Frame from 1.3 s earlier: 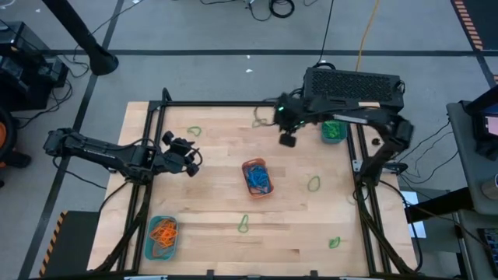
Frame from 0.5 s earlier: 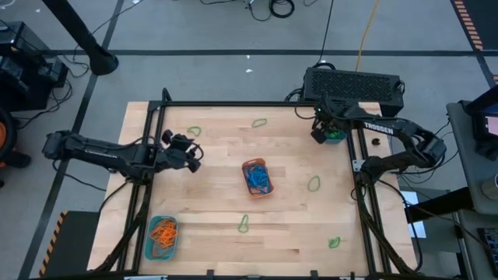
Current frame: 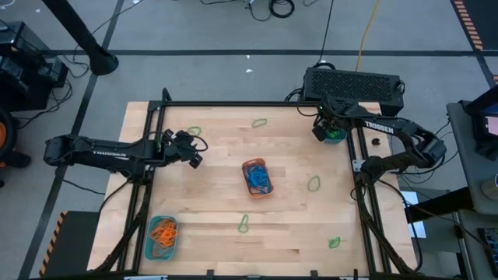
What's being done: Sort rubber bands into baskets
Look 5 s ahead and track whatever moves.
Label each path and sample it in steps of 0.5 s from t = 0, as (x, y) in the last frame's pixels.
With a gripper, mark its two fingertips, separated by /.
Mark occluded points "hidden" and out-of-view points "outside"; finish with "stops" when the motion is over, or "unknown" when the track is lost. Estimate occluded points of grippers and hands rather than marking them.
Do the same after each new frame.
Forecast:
green rubber band: (195, 131) hidden hidden hidden hidden hidden (234, 163) (237, 177) (237, 177) (244, 172) (262, 162)
robot's left gripper: (192, 140)/(197, 145) (194, 142)/(199, 147) (193, 135)/(199, 138) (198, 131)/(203, 134) (201, 135)/(202, 135) (227, 144)/(227, 144) (239, 178)/(239, 178) (238, 183)/(238, 183) (238, 183)/(238, 183) (238, 183)/(238, 183) (239, 177)/(239, 179)
robot's right gripper: (329, 124)/(330, 123) (328, 125)/(333, 122) (322, 127)/(327, 123) (314, 128)/(319, 124) (314, 128)/(318, 123) (295, 132)/(298, 126) (271, 171)/(269, 163) (248, 182)/(245, 174) (241, 183)/(239, 175) (240, 180)/(239, 178) (240, 173)/(240, 173)

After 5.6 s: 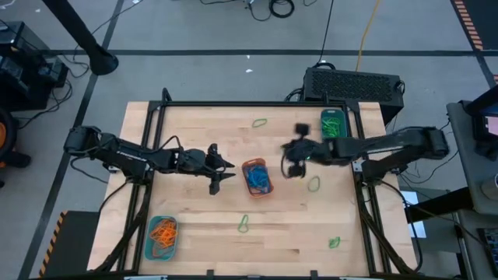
green rubber band: (283, 149) hidden hidden hidden hidden (331, 127) stops
robot's left gripper: (235, 166)/(236, 174) (237, 185)/(234, 194) (237, 189)/(234, 198) (237, 189)/(234, 198) (237, 189)/(234, 198) (235, 198)/(231, 206) (239, 225)/(235, 234) (243, 226)/(239, 234) (241, 232)/(241, 233) (244, 226)/(244, 226) (246, 226)/(246, 226)
robot's right gripper: (278, 147)/(278, 147) (329, 126)/(329, 126) (339, 120)/(339, 120) (337, 123)/(339, 121) (334, 130)/(339, 124) (293, 161)/(294, 156) (275, 207)/(273, 199) (267, 214)/(265, 206) (263, 215)/(260, 206) (258, 227)/(254, 219) (249, 231)/(245, 224)

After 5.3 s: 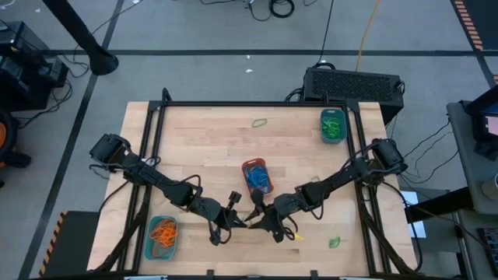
green rubber band: (247, 219) (247, 218) (267, 187) hidden hidden hidden (332, 130) stops
robot's left gripper: (246, 226)/(246, 226) (248, 222)/(247, 225) (240, 206)/(238, 215) (224, 173)/(225, 182) (218, 161)/(220, 169) stops
robot's right gripper: (248, 227)/(244, 220) (247, 221)/(247, 221) (266, 187)/(266, 187) (315, 135)/(315, 135) (330, 124)/(330, 124) (335, 126)/(336, 125) (332, 127)/(337, 123) (282, 125)/(285, 120) (260, 130)/(262, 124) (258, 126)/(260, 121) (262, 126)/(262, 125)

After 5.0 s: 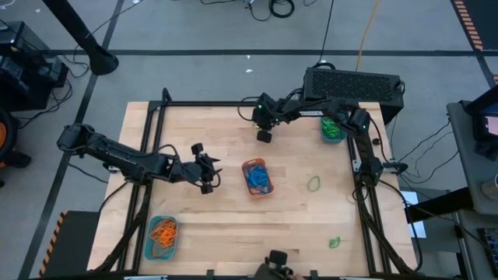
green rubber band: (332, 130) (332, 130) (332, 130) (332, 130) (332, 130) (332, 130) (332, 130) (332, 130) hidden (328, 139) hidden
green rubber band: (258, 124) (279, 116) hidden hidden hidden hidden hidden hidden hidden hidden hidden
teal basket of green bands: (333, 126) (333, 126) (333, 126) (333, 126) (333, 126) (333, 126) (333, 126) (333, 126) (331, 128) (326, 134) (325, 133)
robot's left gripper: (220, 161)/(222, 169) (220, 160)/(222, 168) (220, 161)/(222, 169) (220, 161)/(222, 169) (220, 161)/(222, 169) (220, 161)/(222, 169) (220, 161)/(222, 169) (220, 161)/(222, 169) (220, 161)/(222, 169) (220, 161)/(222, 169) (237, 176)/(237, 185)
robot's right gripper: (262, 126)/(262, 125) (282, 117)/(282, 117) (315, 118)/(315, 118) (332, 127)/(332, 127) (334, 122)/(334, 122) (335, 120)/(335, 120) (337, 118)/(337, 117) (333, 121)/(335, 120) (322, 136)/(326, 133) (315, 137)/(317, 134) (297, 163)/(298, 160)

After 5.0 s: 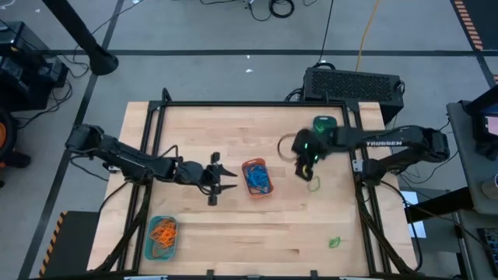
green rubber band: (314, 184) hidden hidden hidden hidden hidden hidden hidden hidden hidden (327, 137)
robot's left gripper: (237, 176)/(237, 185) (236, 164)/(237, 172) (241, 165)/(243, 173) (241, 165)/(243, 173) (239, 166)/(240, 173) (234, 168)/(235, 177) stops
robot's right gripper: (297, 163)/(298, 160) (280, 175)/(280, 175) (274, 186)/(274, 186) (269, 193)/(269, 193) (292, 190)/(292, 190) (316, 193)/(316, 189) (314, 195)/(314, 188) (314, 186)/(314, 186) (311, 162)/(312, 162) (319, 133)/(319, 133) (321, 126)/(321, 126)

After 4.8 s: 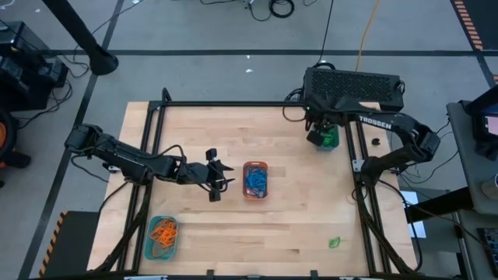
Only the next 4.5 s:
robot's right gripper: (320, 127)/(320, 127) (323, 127)/(323, 127) (325, 127)/(326, 125) (323, 139)/(327, 134) (331, 157)/(334, 152) (331, 188)/(333, 182) (336, 231)/(333, 225) (333, 249)/(330, 243) (335, 246)/(333, 241) (334, 225)/(334, 225)

